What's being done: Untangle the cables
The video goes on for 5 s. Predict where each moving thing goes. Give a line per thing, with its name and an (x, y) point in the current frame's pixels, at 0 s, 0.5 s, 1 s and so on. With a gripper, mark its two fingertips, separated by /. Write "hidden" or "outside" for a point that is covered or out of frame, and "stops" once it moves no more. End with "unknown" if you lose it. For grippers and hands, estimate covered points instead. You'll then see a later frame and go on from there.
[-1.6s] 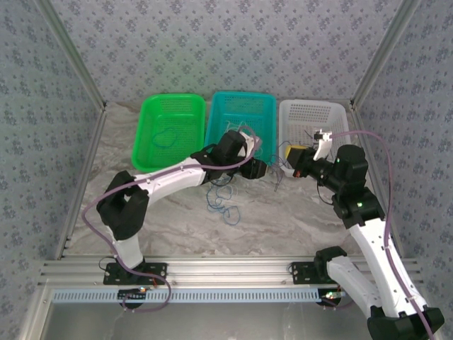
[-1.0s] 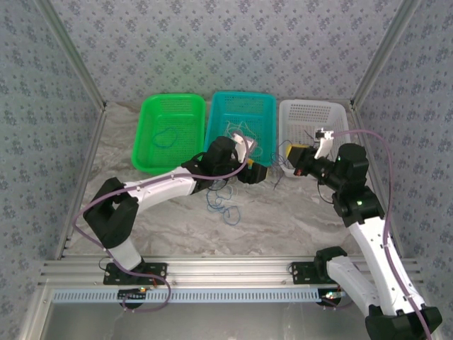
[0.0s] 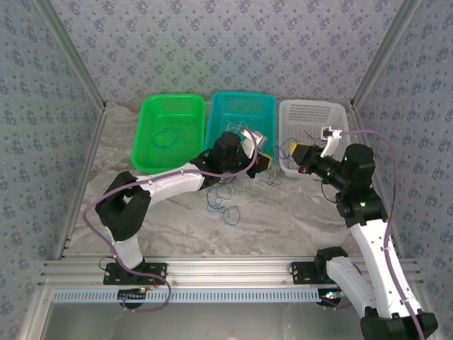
white basket: (315, 140) (315, 140) (315, 140) (315, 140) (315, 140) (315, 140) (314, 140) (310, 141) (303, 144) stops
black cable: (280, 159) (282, 158) (283, 158) (285, 158) (288, 152) (302, 139) (309, 139) (311, 141) (308, 146) stops
robot's left gripper: (271, 160)/(271, 160) (240, 162)/(240, 162) (215, 150)/(215, 149) (194, 156)/(194, 156) (213, 151)/(213, 151) (264, 146)/(264, 146) (293, 143)/(294, 143) (295, 152)/(305, 152) (278, 153)/(302, 156) (271, 139)/(296, 144) (181, 148)/(206, 144)
robot's right gripper: (292, 145)/(292, 145) (316, 146)/(316, 146) (323, 153)/(323, 153) (348, 152)/(349, 152) (353, 138)/(354, 139) (350, 108)/(351, 108) (347, 106)/(347, 106) (328, 112)/(329, 112) (326, 108)/(338, 113) (316, 106)/(328, 112) (243, 167)/(252, 166)

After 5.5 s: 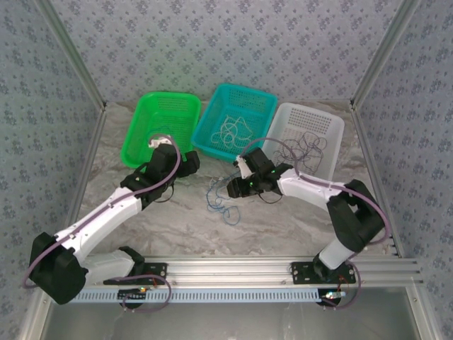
white cable: (224, 188) (224, 188) (225, 187) (228, 185) (234, 180) (239, 176) (239, 175) (236, 174) (233, 166) (235, 163) (232, 160)
short blue cable: (219, 191) (219, 191) (222, 193) (228, 198) (235, 196) (238, 194) (239, 194) (239, 195) (233, 191) (228, 190) (227, 189)
long thin blue cable: (225, 207) (225, 207) (226, 207) (228, 206) (234, 205) (238, 204) (235, 201) (235, 203) (234, 203) (242, 197) (242, 199)
robot's left gripper: (167, 163)/(192, 156) (166, 166)/(190, 159) (166, 167)/(190, 160) (186, 164)/(208, 161) (208, 168)/(223, 167) (225, 169)/(237, 173) (227, 169)/(238, 176) (230, 169)/(230, 170) (218, 155)/(218, 155) stops
robot's right gripper: (230, 191)/(238, 190) (229, 190)/(236, 189) (233, 187)/(233, 187) (238, 179)/(238, 179) (243, 171)/(244, 170) (246, 165)/(246, 165) (244, 164)/(244, 164) (243, 166)/(243, 166) (252, 172)/(255, 170) (243, 177)/(259, 171) (242, 176)/(258, 174)

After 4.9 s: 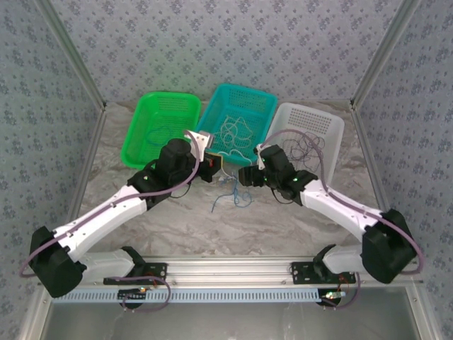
white cable: (234, 162) (224, 153) (227, 145) (229, 141) (229, 137) (224, 116) (230, 118) (236, 130) stops
short blue cable: (228, 192) (226, 177) (222, 172) (223, 168) (222, 167) (225, 172) (229, 174) (233, 175) (237, 169) (233, 173) (233, 173)
long thin blue cable: (242, 197) (243, 207) stops
robot's left gripper: (221, 158)/(222, 158) (213, 138)/(214, 138) (209, 128)/(210, 128) (213, 132)/(213, 132) (216, 130)/(217, 131) (212, 113)/(212, 113) (218, 90)/(218, 91) (220, 117)/(234, 117) (209, 126)/(230, 128) (208, 143)/(228, 159) (196, 135)/(219, 154)
robot's right gripper: (242, 173)/(259, 170) (245, 191)/(257, 190) (246, 194)/(260, 193) (232, 184)/(248, 180) (221, 181)/(236, 176) (225, 184)/(226, 184) (232, 194)/(232, 193) (236, 191)/(237, 191) (241, 184)/(242, 183) (233, 185)/(234, 185) (229, 188)/(230, 188)

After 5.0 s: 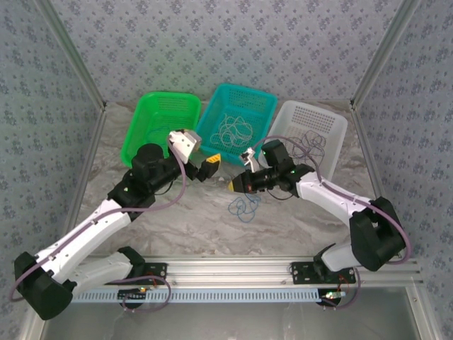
short blue cable: (233, 173) (231, 172) (231, 171) (228, 170) (222, 165) (215, 157) (191, 135) (173, 128) (167, 136) (161, 143) (160, 146)
robot's left gripper: (196, 135)/(219, 155) (212, 147)/(231, 171) (219, 142)/(235, 165) (226, 146)/(226, 147) (211, 132)/(212, 133) (208, 131)/(208, 131) (166, 100)/(166, 99) (149, 107)/(150, 107) (135, 106)/(135, 106) (143, 110)/(144, 110) (141, 106)/(163, 116)
robot's right gripper: (229, 188)/(230, 188) (226, 191)/(227, 191) (224, 196)/(225, 196) (223, 198)/(224, 198) (217, 202)/(217, 201) (220, 196)/(221, 195) (231, 189)/(248, 180) (247, 189)/(268, 184) (249, 192)/(270, 188) (249, 196)/(267, 193) (248, 203)/(264, 202)

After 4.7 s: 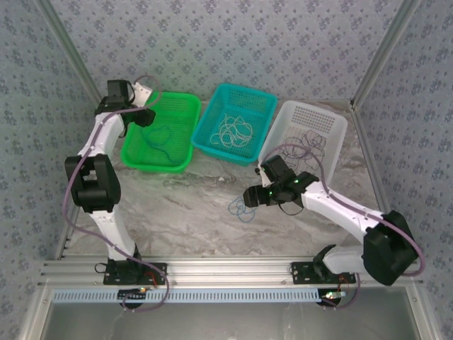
long thin blue cable: (243, 208) (243, 208) (243, 203) (243, 196) (247, 178) (248, 174) (247, 169) (250, 166) (259, 158) (271, 160) (276, 162)
robot's left gripper: (139, 110)/(151, 115) (142, 100)/(166, 109) (151, 111)/(175, 117) (164, 123)/(188, 132) (207, 141)/(220, 155) (224, 156)/(233, 169) (226, 161)/(235, 172) (236, 164)/(236, 164) (226, 166)/(226, 166) (228, 181)/(228, 181) (220, 185)/(220, 186)
robot's right gripper: (247, 200)/(264, 197) (249, 204)/(263, 203) (248, 209)/(256, 208) (250, 195)/(250, 195) (254, 170)/(254, 170) (254, 165)/(254, 165) (254, 160)/(255, 160) (258, 156)/(258, 156) (275, 147)/(276, 147) (292, 145)/(292, 145) (300, 147)/(300, 147)

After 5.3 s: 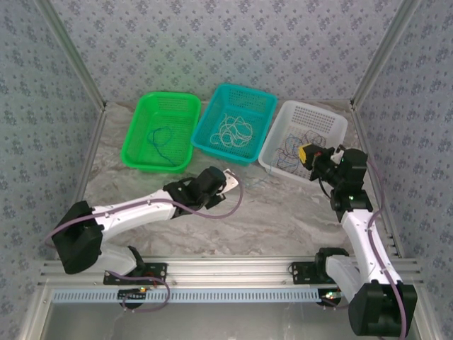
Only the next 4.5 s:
long thin blue cable: (273, 165) (219, 186) (189, 144) (168, 127) (160, 131) (160, 138) stops
robot's left gripper: (217, 183)/(217, 184) (188, 128)/(189, 128) (166, 102)/(166, 102) (145, 89)/(145, 89) (141, 104)/(142, 104) (132, 112)/(158, 118) (128, 111)/(155, 115) (129, 136)/(156, 137) (140, 138)/(165, 140) (139, 142)/(162, 144)
robot's right gripper: (300, 147)/(300, 147) (285, 123)/(285, 139) (279, 132)/(286, 146) (282, 145)/(292, 158) (285, 153)/(299, 164) (289, 158)/(305, 169) (295, 158)/(313, 167) (301, 170)/(323, 175) (303, 163)/(325, 164) (301, 156)/(323, 155)

